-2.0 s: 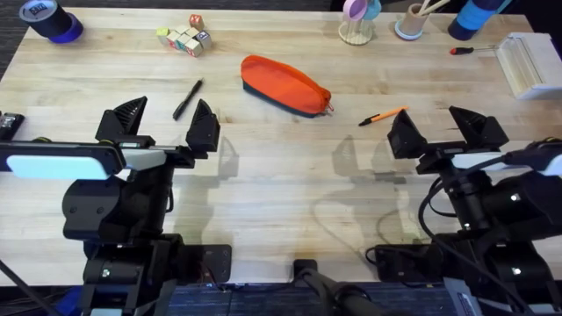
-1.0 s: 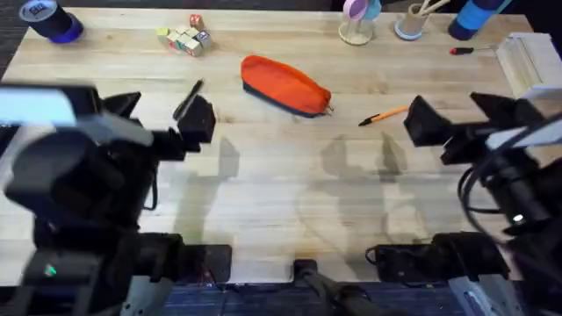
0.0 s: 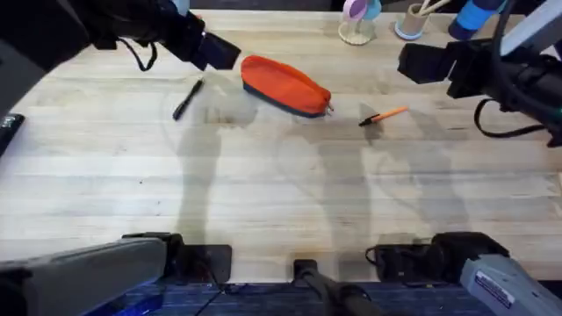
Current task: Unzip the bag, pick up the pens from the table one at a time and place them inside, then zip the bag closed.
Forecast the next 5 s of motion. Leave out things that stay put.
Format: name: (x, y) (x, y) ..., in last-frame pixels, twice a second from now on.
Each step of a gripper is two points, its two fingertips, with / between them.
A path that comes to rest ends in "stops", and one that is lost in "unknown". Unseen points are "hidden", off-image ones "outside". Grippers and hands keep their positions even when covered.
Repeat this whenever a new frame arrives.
robot's left gripper: (195, 21)/(232, 49) (227, 15)/(245, 61) (231, 16)/(246, 63) (247, 32)/(259, 72) (235, 15)/(251, 50) (240, 39)/(255, 67) (245, 43)/(259, 71) (253, 52)/(262, 71) (257, 62)/(257, 62) stops
robot's right gripper: (407, 47)/(455, 43) (406, 48)/(454, 44) (403, 56)/(450, 53) (403, 56)/(450, 53) (403, 56)/(450, 53) (403, 56)/(450, 53) (403, 58)/(450, 54) (403, 58)/(450, 54) (403, 58)/(450, 54) (398, 71)/(432, 89) (383, 76)/(406, 103)

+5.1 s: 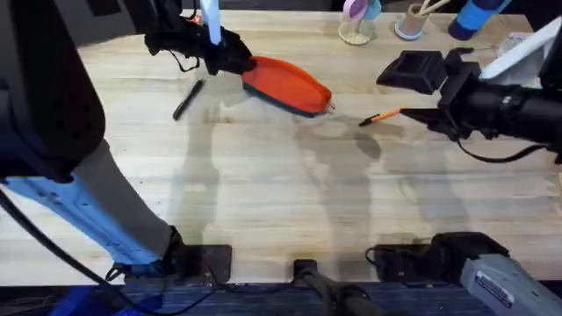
robot's right gripper: (382, 77)/(404, 106) (354, 68)/(376, 98) (347, 82)/(364, 111) (342, 95)/(359, 124) (330, 89)/(347, 117) (323, 85)/(338, 114) (325, 85)/(337, 111) (328, 87)/(335, 104) (329, 83)/(337, 103) (323, 86)/(326, 95) (324, 90)/(324, 90)

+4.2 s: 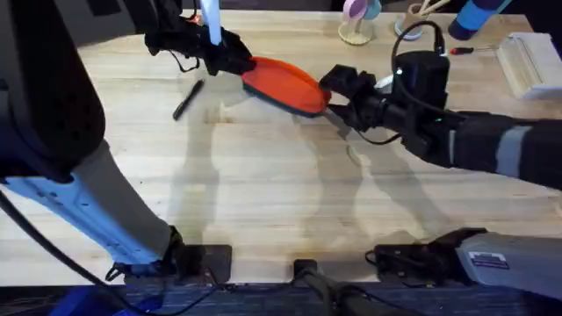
orange zippered pencil bag: (285, 86) (287, 86) (290, 86) (292, 86) (283, 80) (273, 70) (270, 64) (270, 65) (273, 70) (276, 77) (277, 80)
robot's left gripper: (257, 61)/(257, 61) (257, 62)/(257, 62) (258, 62)/(258, 62) (260, 63)/(260, 63) (256, 62)/(256, 62) (243, 60)/(244, 61) (242, 61)/(243, 61) (243, 61)/(243, 61) (249, 61)/(249, 61) stops
robot's right gripper: (324, 84)/(332, 102) (323, 88)/(326, 94) (325, 95)/(325, 95) (332, 77)/(332, 77) (323, 66)/(323, 66) (292, 50)/(292, 50) (286, 39)/(286, 39) (287, 42)/(287, 42) (288, 22)/(328, 35) (330, 12)/(371, 32) (322, 56)/(367, 77)

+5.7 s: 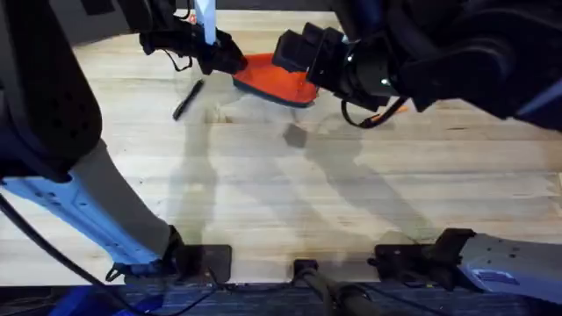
robot's right gripper: (293, 65)/(339, 86) (285, 69)/(330, 89) (275, 76)/(317, 93) (273, 77)/(313, 94) (271, 69)/(309, 87) (273, 66)/(309, 84) (287, 72)/(303, 80) (294, 75)/(300, 78) (295, 76)/(298, 77) (297, 75)/(297, 75) (297, 71)/(298, 72)

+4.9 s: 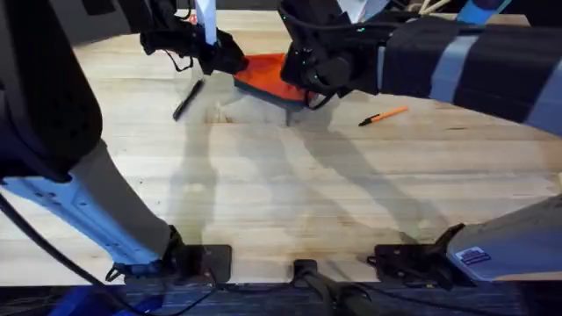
orange zippered pencil bag: (277, 81) (278, 79) (272, 66) (263, 69) (252, 77) (241, 95) (249, 97) (274, 92) (284, 90) stops
robot's left gripper: (250, 61)/(250, 61) (250, 61)/(250, 61) (248, 61)/(248, 61) (243, 60)/(243, 60) (237, 58)/(237, 58) (246, 58)/(246, 58) (254, 58)/(254, 58) (260, 61)/(260, 61) stops
robot's right gripper: (297, 73)/(297, 73) (297, 70)/(298, 70) (290, 46)/(290, 47) (279, 50)/(279, 50) (258, 66)/(258, 66) (224, 88)/(224, 88) (245, 83)/(245, 83) (283, 8)/(321, 32) (284, 8)/(322, 32) (291, 15)/(331, 36) (300, 47)/(338, 70)

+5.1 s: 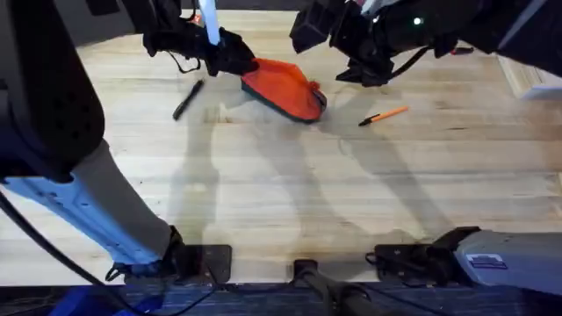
robot's right gripper: (302, 47)/(339, 72) (333, 25)/(372, 57) (331, 27)/(370, 59) (323, 47)/(361, 74) (311, 66)/(348, 88) (303, 67)/(337, 87) (304, 73)/(330, 89) (302, 77)/(324, 89) (304, 83)/(313, 88) (307, 85)/(307, 85) (303, 75)/(303, 75)

